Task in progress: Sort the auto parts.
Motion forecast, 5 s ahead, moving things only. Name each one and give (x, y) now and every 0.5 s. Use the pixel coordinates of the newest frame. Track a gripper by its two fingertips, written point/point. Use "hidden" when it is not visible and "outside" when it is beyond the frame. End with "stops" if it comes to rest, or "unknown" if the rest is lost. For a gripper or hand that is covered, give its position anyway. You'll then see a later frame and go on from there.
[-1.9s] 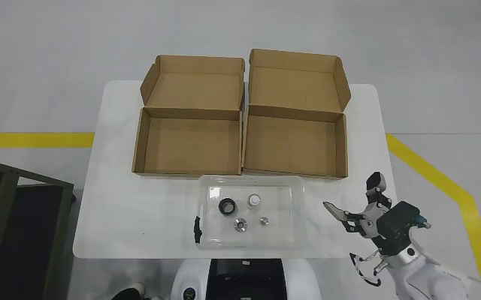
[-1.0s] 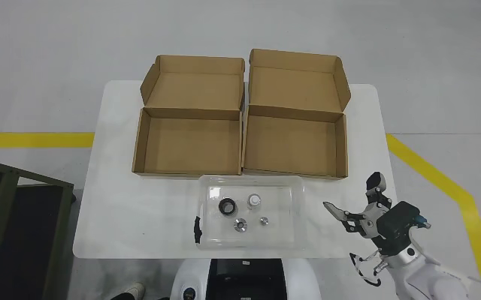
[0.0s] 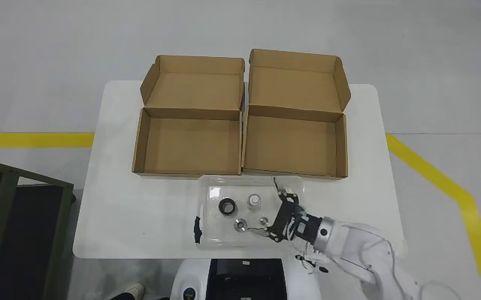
white spray bottle: (254, 201) (254, 201) (254, 201) (255, 201) (263, 195) (285, 165) (295, 149) (290, 150) (277, 144) (266, 140) (263, 137)
robot's right gripper: (248, 231)/(271, 180) (242, 223)/(262, 179) (244, 216)/(258, 184) (245, 204)/(252, 190) (254, 198)/(261, 182) (287, 162)/(291, 149) (304, 144)/(304, 135) (299, 147)/(300, 138) (282, 140)/(288, 132) (260, 135)/(271, 128) (256, 133)/(268, 127)

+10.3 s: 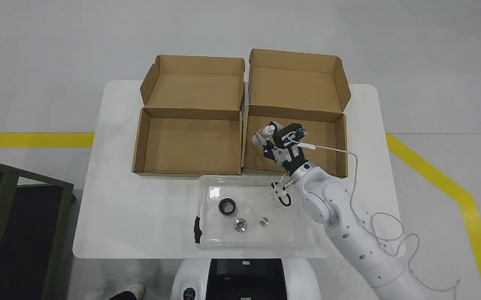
robot's right gripper: (257, 132)/(268, 125) (257, 132)/(268, 125) (250, 138)/(278, 122) (247, 143)/(285, 122) (247, 156)/(284, 122) (234, 218)/(253, 163) (236, 233)/(253, 179) (237, 233)/(253, 178) (251, 241)/(261, 186) (258, 242)/(266, 191) (260, 239)/(269, 193)

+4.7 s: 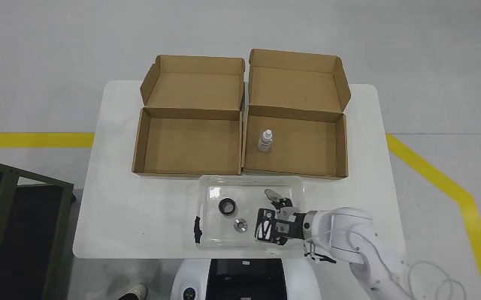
small metal part with yellowish end: hidden hidden hidden hidden (245, 209) (251, 182) (273, 157) (266, 157) (286, 148) hidden hidden
robot's right gripper: (259, 242)/(267, 192) (260, 238)/(268, 196) (259, 228)/(261, 212) (252, 224)/(253, 217) (239, 216)/(240, 208) (245, 182)/(246, 175) (280, 154)/(280, 149) (264, 157)/(267, 152) (277, 146)/(282, 142) stops

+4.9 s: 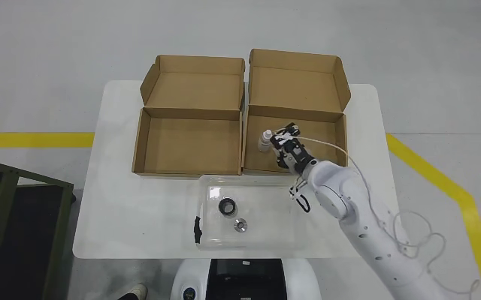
robot's right gripper: (275, 147)/(279, 143) (275, 151)/(280, 148) (271, 155)/(283, 146) (263, 157)/(290, 137) (252, 174)/(289, 136) (233, 221)/(259, 167) (226, 237)/(240, 185) (235, 239)/(246, 197) (236, 240)/(245, 204) (236, 232)/(241, 211) (238, 223)/(242, 210)

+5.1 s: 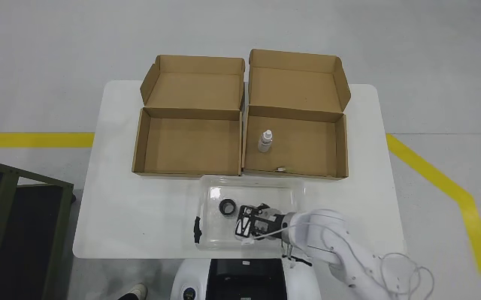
silver metal cylinder: hidden hidden hidden (244, 166) (237, 163) (218, 164) (212, 159) (211, 157) hidden hidden hidden
robot's right gripper: (240, 223)/(244, 210) (233, 219)/(238, 203) (240, 178)/(248, 162) (241, 172)/(246, 156) (231, 169)/(237, 154) (209, 168)/(217, 155) (203, 163)/(212, 151) (201, 160)/(210, 148) (210, 154)/(218, 143) (204, 151)/(213, 141) (209, 145)/(218, 136)

